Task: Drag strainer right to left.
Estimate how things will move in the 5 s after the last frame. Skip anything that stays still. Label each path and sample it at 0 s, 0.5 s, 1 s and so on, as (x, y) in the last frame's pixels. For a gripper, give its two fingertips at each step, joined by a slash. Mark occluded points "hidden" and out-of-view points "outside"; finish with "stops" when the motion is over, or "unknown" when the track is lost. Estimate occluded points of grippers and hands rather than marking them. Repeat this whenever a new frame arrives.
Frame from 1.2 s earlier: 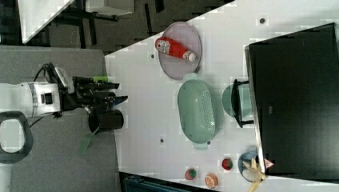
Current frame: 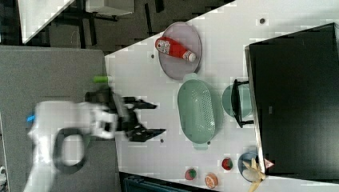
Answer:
green oval strainer: (197, 111) (197, 111) (197, 111) (196, 112) (194, 113) (183, 114) (173, 116) (162, 116) (153, 116) (146, 117) (140, 117)
black robot gripper: (157, 107)/(166, 130) (173, 102)/(180, 124) (188, 98)/(193, 119) (191, 103)/(194, 123) (192, 107)/(194, 127) (180, 110)/(183, 129) (169, 112)/(172, 130) (159, 109)/(161, 126) (152, 109)/(153, 126) (146, 111)/(148, 127) (139, 112)/(141, 128)

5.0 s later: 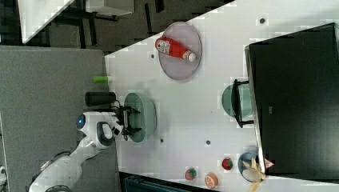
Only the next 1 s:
black robot gripper: (141, 112)/(142, 128) (119, 110)/(123, 126) (102, 108)/(109, 124)

